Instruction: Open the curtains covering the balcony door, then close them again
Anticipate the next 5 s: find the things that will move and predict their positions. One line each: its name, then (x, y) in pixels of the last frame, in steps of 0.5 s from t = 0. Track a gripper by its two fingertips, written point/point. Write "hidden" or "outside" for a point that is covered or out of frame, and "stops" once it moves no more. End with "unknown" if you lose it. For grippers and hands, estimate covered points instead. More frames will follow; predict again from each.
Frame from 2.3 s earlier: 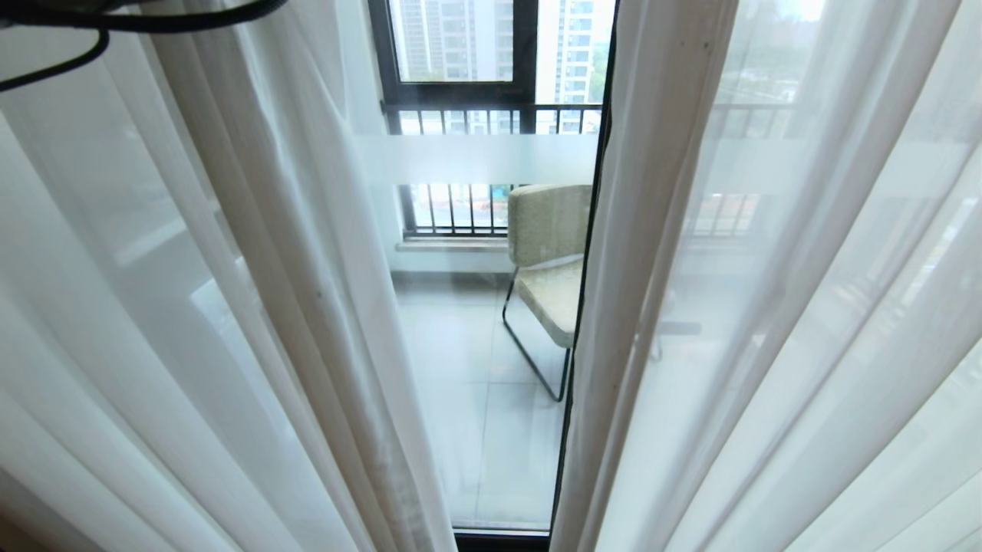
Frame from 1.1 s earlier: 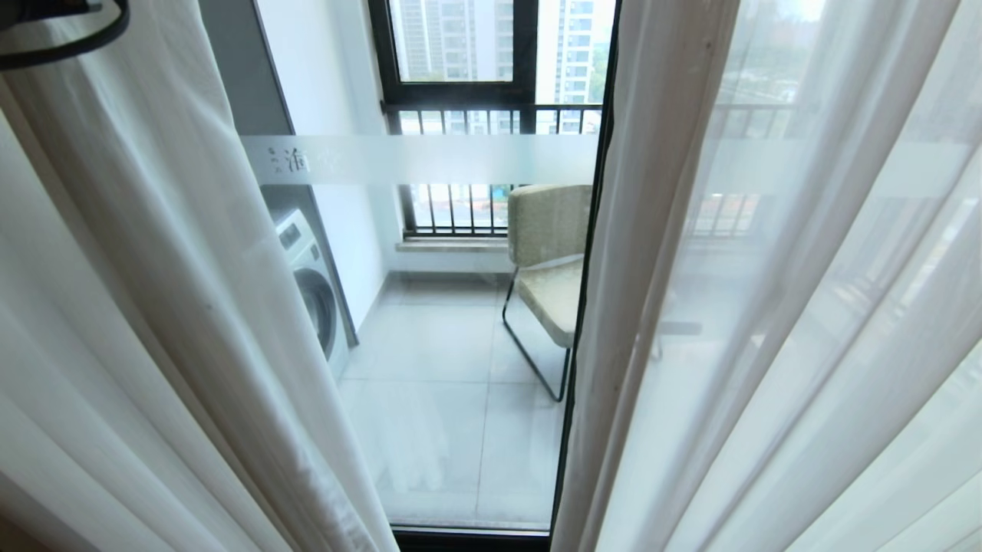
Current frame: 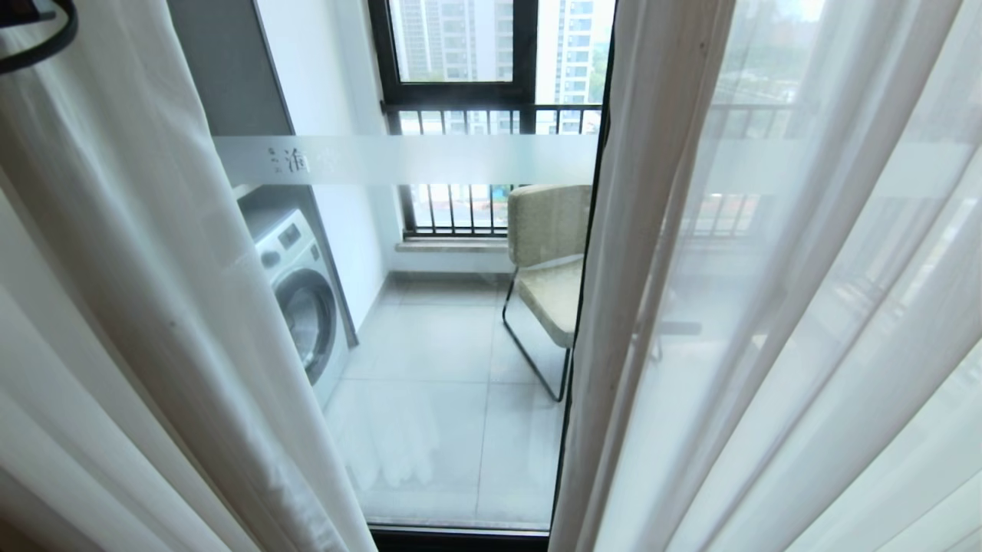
white sheer curtain: (138, 307) (141, 307) (144, 310) (147, 313) (141, 315) (134, 317) (127, 320) (120, 323) (114, 328) (106, 335) (95, 350)
white sheer curtain: (783, 282) (778, 282) (819, 302) (864, 324) (885, 371) (904, 420) (919, 459) (924, 471) stops

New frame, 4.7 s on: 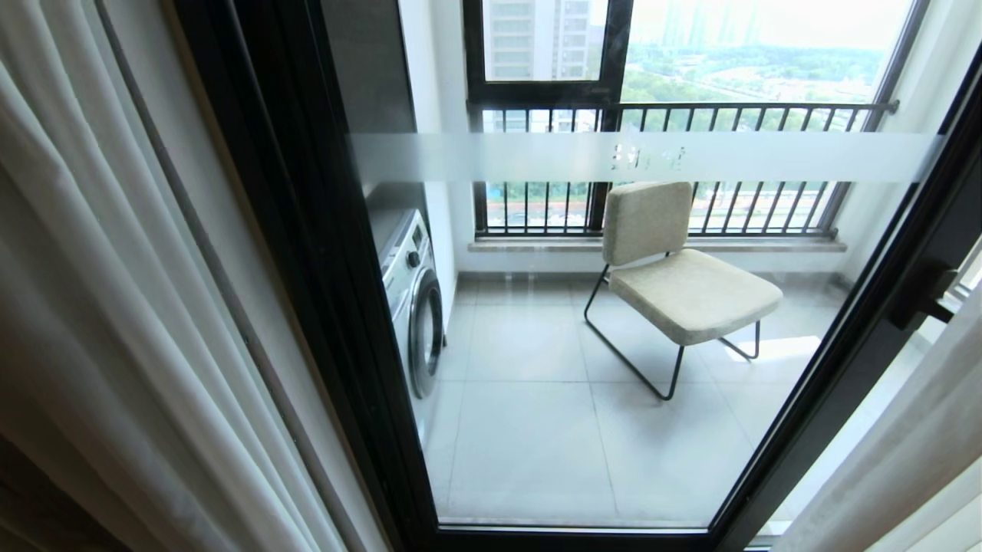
white sheer curtain: (100, 342) (91, 358) (81, 386) (74, 410) (71, 420) (71, 420) (74, 411) (82, 396) (87, 386) stops

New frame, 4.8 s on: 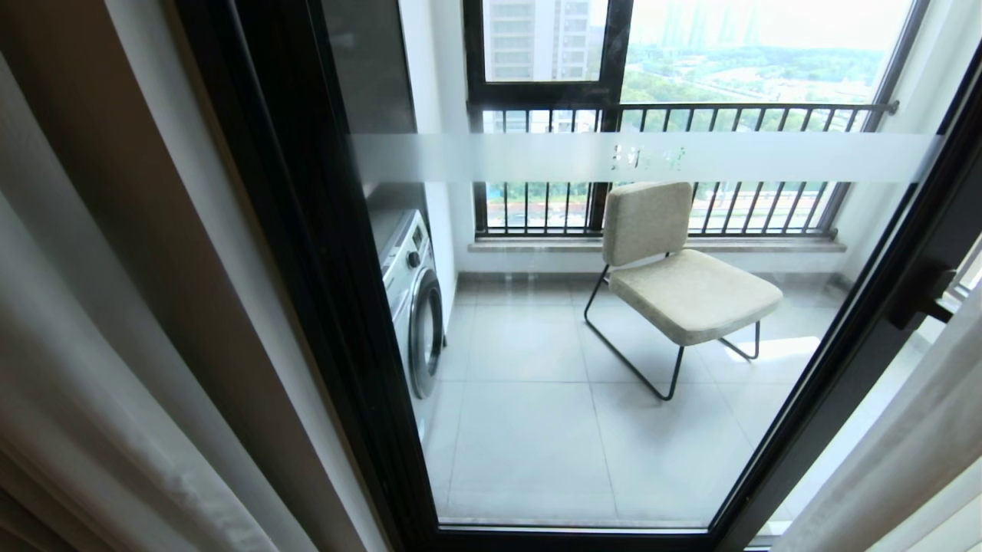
robot's left gripper: outside outside outside (67, 282)/(68, 281) (72, 451)/(75, 451) (63, 530)/(66, 530) outside outside stops

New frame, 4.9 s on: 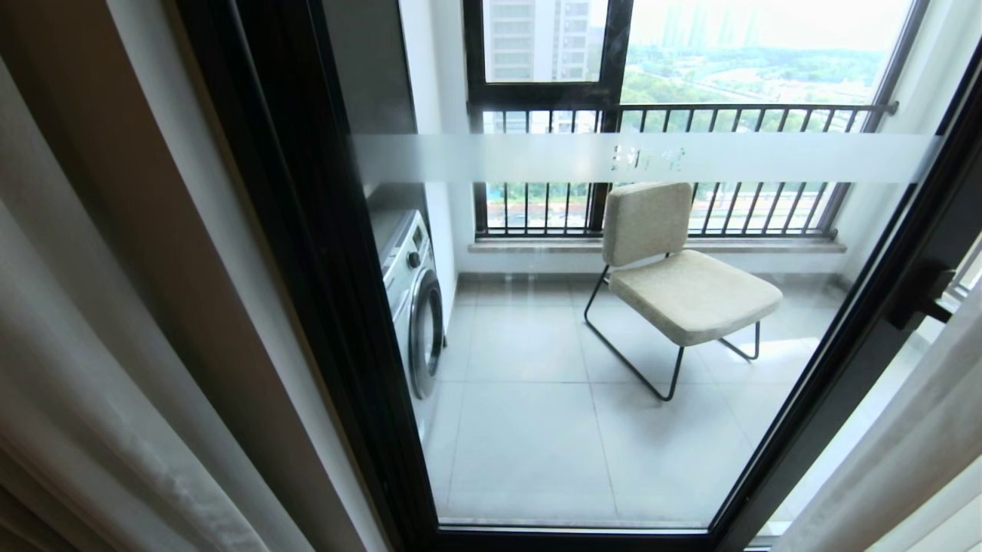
white sheer curtain: (89, 383) (89, 383) (89, 383) (89, 383) (89, 383) (89, 383) (89, 383) (89, 383) (85, 397) (80, 418) (70, 448)
white sheer curtain: (924, 471) (924, 471) (924, 471) (924, 471) (924, 471) (924, 471) (924, 471) (924, 471) (917, 453) (907, 420) (890, 366)

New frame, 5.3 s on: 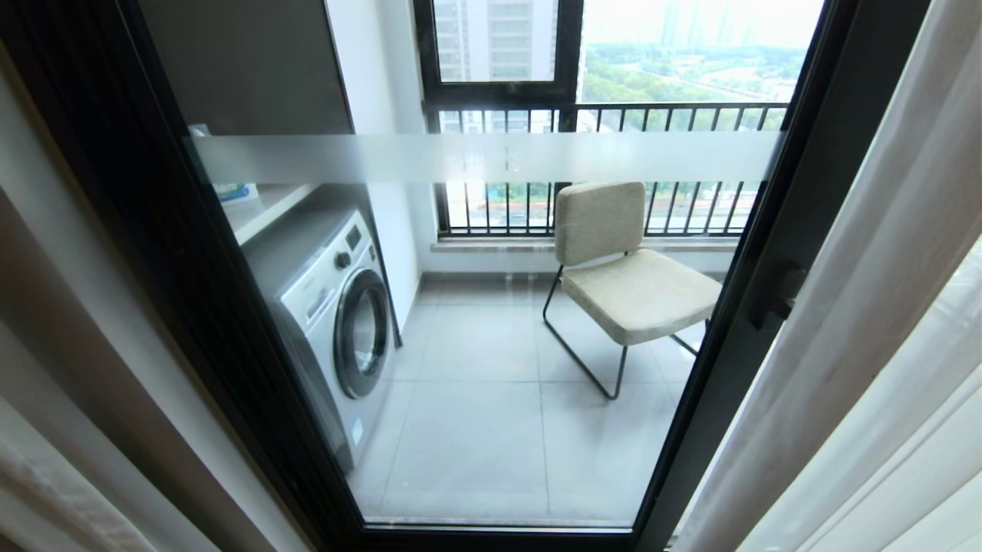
white sheer curtain: (66, 462) (60, 477) stops
white sheer curtain: (879, 343) (855, 320) (847, 314) stops
robot's right gripper: outside outside outside outside outside outside outside outside outside outside (943, 209)/outside

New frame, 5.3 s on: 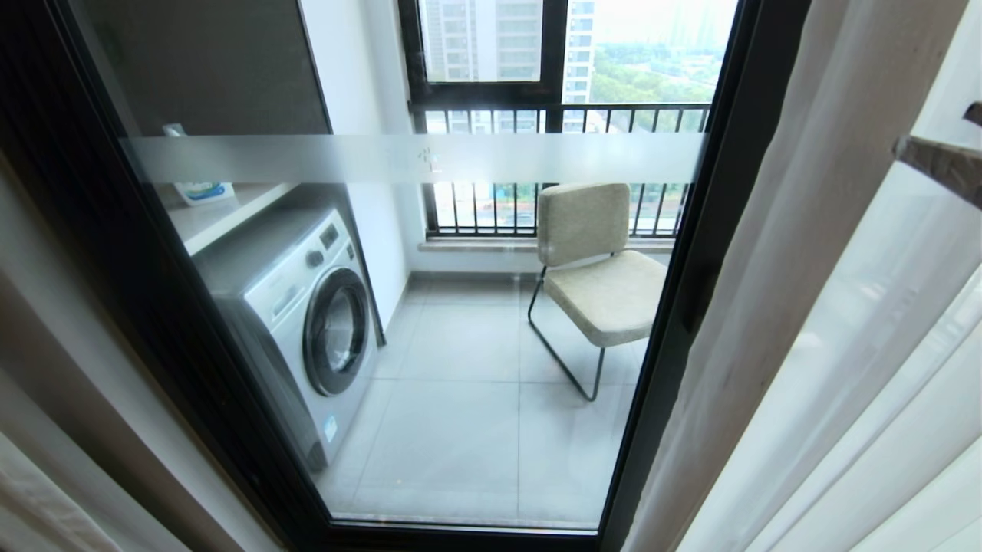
white sheer curtain: (847, 314) (847, 314) (842, 313) (838, 312) (834, 312) (837, 312) (863, 327) (882, 336) (889, 341) (895, 347) (897, 356)
robot's right gripper: (874, 133)/(947, 104) (793, 84)/(872, 62) (759, 67)/(848, 45) (755, 66)/(830, 49) (796, 63)/(801, 63) (831, 60)/(833, 60) (915, 65)/(918, 64) (964, 58)/(967, 58) (974, 61)/(977, 61) outside outside

